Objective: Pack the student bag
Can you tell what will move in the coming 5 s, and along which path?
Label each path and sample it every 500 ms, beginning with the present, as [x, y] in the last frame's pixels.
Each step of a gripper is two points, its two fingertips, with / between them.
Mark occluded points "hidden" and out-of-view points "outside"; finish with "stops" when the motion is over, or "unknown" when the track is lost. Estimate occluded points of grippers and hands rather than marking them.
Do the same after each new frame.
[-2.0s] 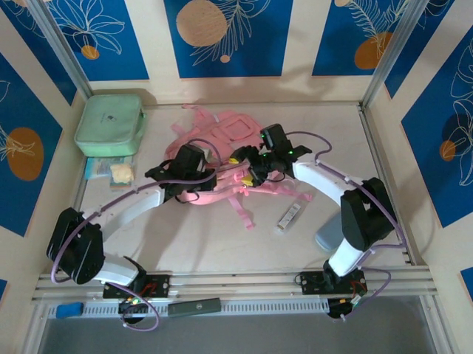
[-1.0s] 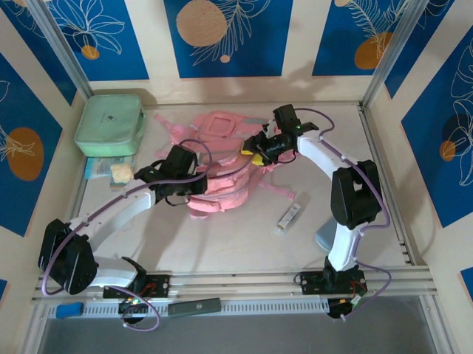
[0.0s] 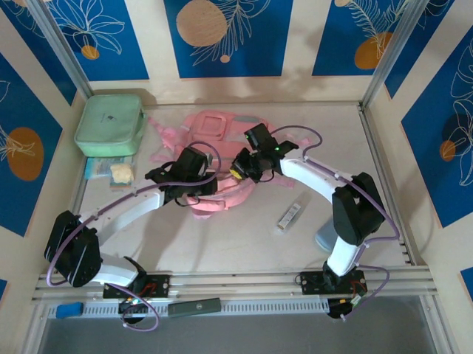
light blue case: [336, 229] [336, 229] [336, 229] [336, 229] [336, 229] [336, 229] [336, 229] [327, 216] [324, 210] [324, 207] [322, 201]
robot's left gripper: [215, 186]/[215, 186] [208, 190]/[209, 190] [217, 189]/[218, 189] [194, 186]/[195, 186] [188, 180]/[190, 179] [198, 191]/[213, 190] [230, 196]/[249, 200] [224, 193]/[247, 200] [221, 182]/[245, 191] [215, 179]/[240, 189] [213, 169]/[236, 183]
robot's right gripper: [235, 171]/[236, 172] [260, 154]/[262, 155] [226, 165]/[239, 178] [245, 163]/[245, 163] [241, 163]/[246, 169] [285, 166]/[307, 183] [345, 211]/[358, 236] [319, 203]/[337, 223] [314, 205]/[333, 224] [317, 203]/[328, 216] [320, 197]/[331, 208]

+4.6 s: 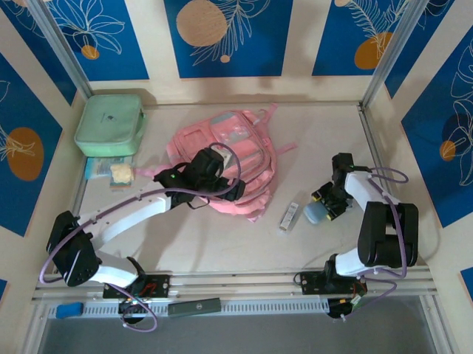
pink backpack: [225, 161] [223, 159] [222, 157] [220, 156] [226, 161] [232, 166] [235, 169] [236, 169] [236, 166] stops
light blue case: [324, 206] [321, 200] [318, 193] [314, 187] [289, 179] [264, 172] [245, 166] [236, 164] hidden hidden hidden
robot's left gripper: [214, 176]/[239, 185] [216, 169]/[238, 184] [224, 165]/[241, 185] [227, 157]/[234, 166] [230, 154]/[231, 155] [238, 148]/[239, 148] [239, 147]/[240, 148] [240, 148]/[242, 148] [239, 152]/[247, 153] [210, 175]/[225, 173] [196, 182]/[204, 174]
robot's right gripper: [318, 203]/[328, 215] [319, 193]/[330, 204] [310, 190]/[323, 201] [306, 186]/[320, 197] [292, 180]/[306, 190] [250, 165]/[267, 175] [263, 162]/[276, 174] [240, 161]/[241, 161] [267, 158]/[272, 161] [263, 185]/[273, 187] [247, 195]/[259, 196]

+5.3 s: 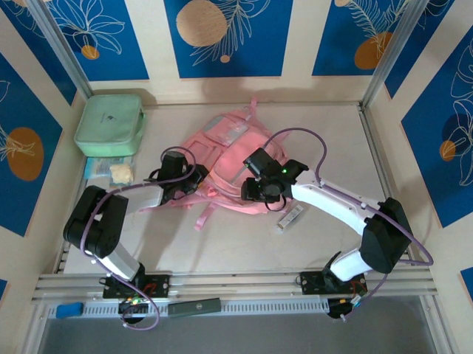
robot's left gripper: [203, 179]/[207, 173] [210, 176]/[210, 175] [216, 181]/[217, 180] [216, 181]/[216, 181] [215, 180]/[216, 180] [211, 176]/[212, 176] [200, 165]/[200, 164] [191, 169]/[198, 157] [205, 195]/[213, 180] [216, 190]/[219, 185] [214, 183]/[214, 182]
robot's right gripper: [248, 195]/[260, 195] [241, 194]/[252, 194] [228, 202]/[238, 204] [229, 199]/[236, 202] [232, 197]/[234, 197] [235, 196]/[235, 196] [253, 194]/[254, 194] [239, 197]/[239, 197] [237, 199]/[237, 199] [236, 199]/[236, 199] [243, 195]/[243, 195]

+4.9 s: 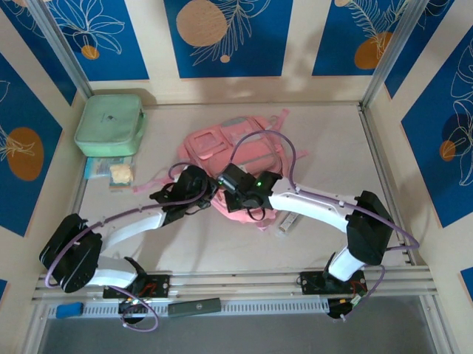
robot's left gripper: [216, 184]/[216, 184] [198, 174]/[199, 174] [191, 167]/[198, 159] [210, 192]/[215, 183] [215, 183]/[215, 183] [187, 174]/[187, 174] [221, 191]/[226, 183] [231, 187]/[231, 186] [201, 175]/[201, 175] [195, 186]/[201, 177] [217, 189]/[219, 185]
robot's right gripper: [238, 197]/[238, 197] [260, 191]/[260, 191] [240, 196]/[240, 196] [237, 196]/[238, 196] [238, 196]/[238, 196] [257, 198]/[257, 198] [254, 199]/[254, 199] [252, 198]/[252, 198] [260, 192]/[260, 192] [248, 196]/[249, 196] [248, 196]/[248, 196]

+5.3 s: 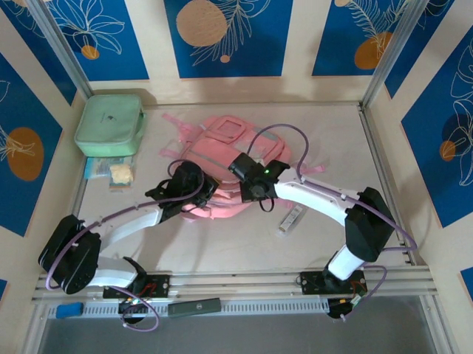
robot's left gripper: [216, 185]/[216, 185] [208, 184]/[208, 184] [202, 187]/[205, 183] [195, 186]/[199, 183] [197, 181]/[200, 179] [191, 168]/[198, 163] [219, 176]/[231, 172] [222, 179]/[235, 175] [220, 179]/[234, 173] [206, 185]/[218, 179] [221, 181]/[233, 176]
robot's right gripper: [256, 191]/[256, 191] [276, 173]/[276, 173] [257, 176]/[268, 176] [239, 164]/[252, 168] [241, 166]/[241, 166] [243, 162]/[243, 162] stops

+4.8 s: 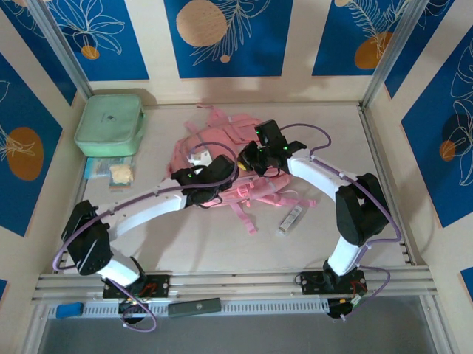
robot's left gripper: [210, 181]/[222, 176] [223, 179]/[232, 175] [217, 183]/[226, 177] [218, 178]/[225, 175] [216, 173]/[217, 173] [211, 177]/[211, 177] [220, 183]/[221, 183] [222, 184]/[223, 184] [216, 183]/[216, 183] [216, 186]/[216, 186] [213, 187]/[214, 187]
robot's right gripper: [240, 162]/[240, 162] [240, 162]/[240, 162] [240, 163]/[240, 163] [240, 162]/[240, 162] [241, 160]/[241, 160] [243, 154]/[243, 154] [240, 148]/[248, 155] [230, 168]/[232, 170] [245, 161]/[246, 162] [232, 170]/[243, 180] [233, 171]/[233, 172]

